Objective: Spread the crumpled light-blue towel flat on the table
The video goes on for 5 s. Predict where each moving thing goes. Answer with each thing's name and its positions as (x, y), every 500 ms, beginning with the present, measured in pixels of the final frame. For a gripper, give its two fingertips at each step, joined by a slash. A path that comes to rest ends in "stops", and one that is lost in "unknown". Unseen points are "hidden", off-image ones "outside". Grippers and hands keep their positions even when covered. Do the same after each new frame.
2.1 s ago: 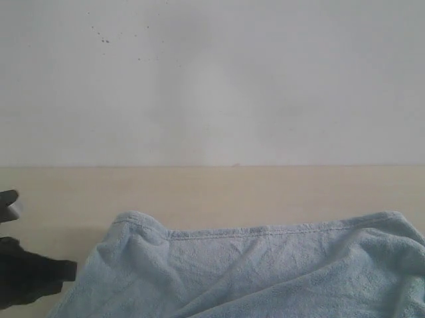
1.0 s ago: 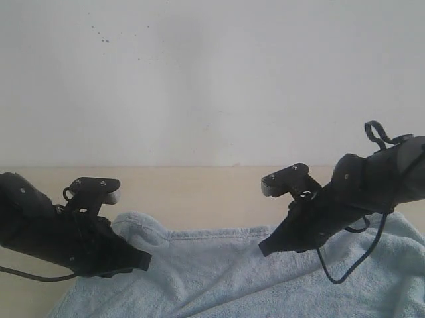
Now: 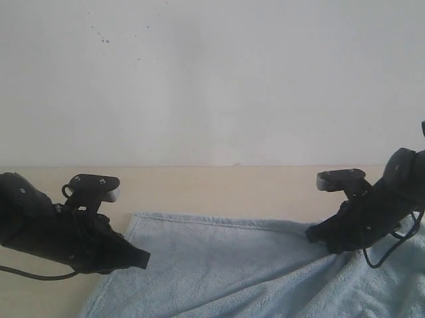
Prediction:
light-blue towel: (262, 270) (256, 270) (226, 267) (212, 268) (212, 268) (212, 268) (213, 268) (222, 269) (240, 270) stops
robot's left gripper: (128, 260)/(130, 261) (123, 279)/(125, 279) (36, 284)/(39, 283) (32, 256)/(35, 255) (28, 236)/(30, 236) stops
robot's right gripper: (335, 257)/(335, 257) (272, 234)/(272, 234) (328, 237)/(328, 237) (385, 242)/(409, 240) (404, 236)/(420, 234) (405, 269)/(420, 266) (412, 269)/(413, 269) outside outside (396, 231)/(415, 232) (386, 257)/(386, 257)

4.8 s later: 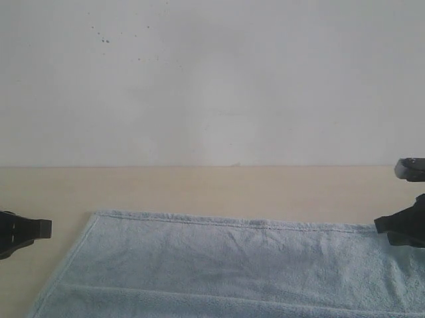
robot's left gripper: (28, 236)/(31, 236) (28, 236)/(31, 236) (28, 236)/(30, 236) (27, 235)/(30, 235) (27, 235)/(29, 234) (32, 247)/(34, 247) (52, 247)/(55, 246) (49, 229)/(52, 229) stops
robot's right gripper: (392, 240)/(392, 240) (367, 270)/(368, 270) (311, 274)/(312, 274) (338, 223)/(339, 223) (351, 212)/(351, 212) (326, 150)/(326, 150) outside outside (329, 61)/(330, 61) outside (394, 231)/(394, 231)

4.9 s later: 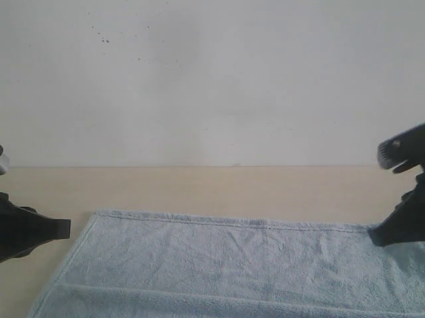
robot's right gripper: (400, 214)/(400, 214) (363, 250)/(363, 250) (344, 257)/(345, 257) (261, 278)/(261, 278) (352, 240)/(352, 239) (356, 253)/(356, 253) (285, 256)/(286, 256) (351, 241)/(351, 241) (371, 250)/(372, 250) (311, 255)/(311, 255) (302, 230)/(302, 230)

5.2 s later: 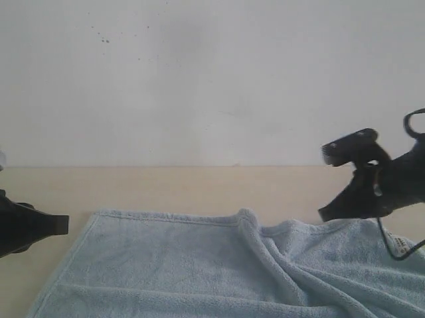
light-blue towel: (236, 270) (236, 270) (234, 271) (232, 272) (232, 272) (231, 272) (220, 272) (214, 272) (214, 272) (214, 272) (219, 272)
robot's right gripper: (349, 205)/(349, 205) (380, 240)/(396, 236) (353, 249)/(353, 249) (348, 221)/(348, 221) (374, 222)/(374, 222) (390, 257)/(406, 252) (370, 301)/(386, 295) (366, 251)/(385, 246) (370, 259)/(387, 255) (350, 276)/(367, 272) (337, 268)/(338, 268)

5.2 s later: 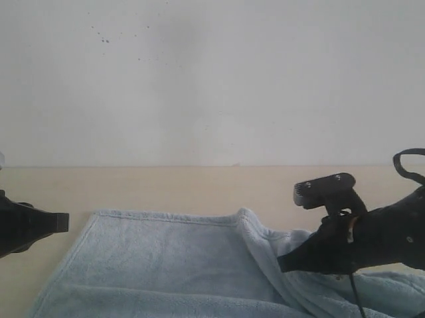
light-blue towel: (223, 273) (196, 273) (174, 272) (174, 272) (174, 272) (174, 272) (174, 272) (174, 272) (186, 273) (207, 275) (258, 259)
robot's right gripper: (306, 258)/(307, 257) (264, 307)/(264, 306) (270, 317)/(298, 290) (279, 292)/(291, 275) (284, 313)/(303, 283) outside/(304, 313) outside/(303, 313) outside outside (312, 260)/(313, 259) (410, 148)/(411, 148)

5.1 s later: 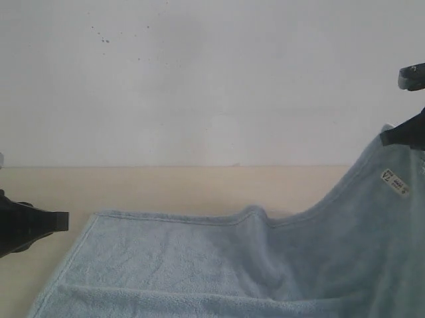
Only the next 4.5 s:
light-blue towel: (268, 256) (255, 264) (247, 268) (245, 268) (245, 268) (245, 268) (246, 268) (251, 267) stops
robot's left gripper: (47, 225)/(50, 225) (46, 223)/(48, 223) (45, 223)/(48, 223) (45, 222)/(48, 222) (45, 222)/(47, 222) (45, 222)/(47, 222) (43, 221)/(46, 220) (42, 214)/(45, 213) (63, 246)/(66, 246) outside
robot's right gripper: (413, 146)/(414, 146) outside (416, 168)/outside outside outside outside outside outside outside/(353, 178) (373, 215)/(378, 215)

